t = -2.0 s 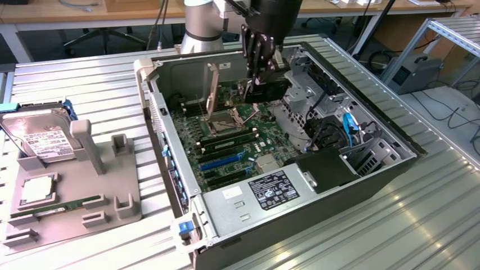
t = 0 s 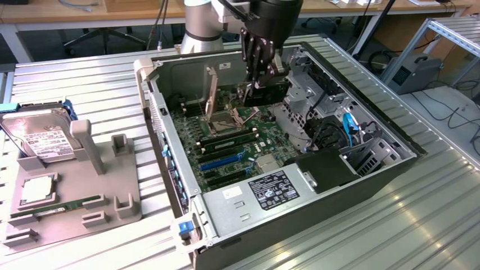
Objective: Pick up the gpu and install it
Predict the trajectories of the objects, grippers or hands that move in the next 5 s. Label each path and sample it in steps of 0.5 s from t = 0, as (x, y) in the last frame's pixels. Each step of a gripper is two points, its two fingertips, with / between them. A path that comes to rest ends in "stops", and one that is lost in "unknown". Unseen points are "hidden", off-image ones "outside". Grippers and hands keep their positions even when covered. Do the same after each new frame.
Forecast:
black graphics card with metal bracket: (248, 97) (248, 100) (247, 104) (246, 107) (245, 110) (244, 112) (243, 113) (243, 114) stops
gripper: (251, 87)/(254, 93) (250, 89)/(254, 95) (250, 93)/(254, 99) (249, 98)/(253, 104) (248, 100)/(252, 107) (247, 102)/(250, 108) (247, 103)/(250, 110) stops

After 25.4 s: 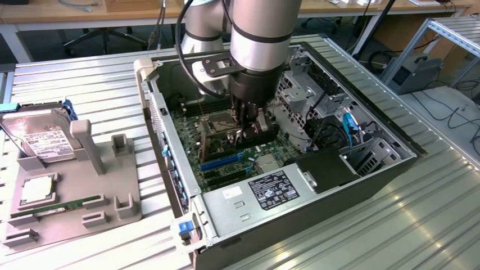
black graphics card with metal bracket: (239, 141) (235, 143) (232, 145) (228, 147) (226, 148) (225, 149) (224, 150) stops
gripper: (241, 132)/(244, 139) (237, 134)/(240, 141) (232, 138)/(235, 144) (229, 139)/(232, 146) (227, 141)/(230, 148) (226, 143)/(229, 150) (227, 145)/(230, 152) (226, 144)/(229, 151) stops

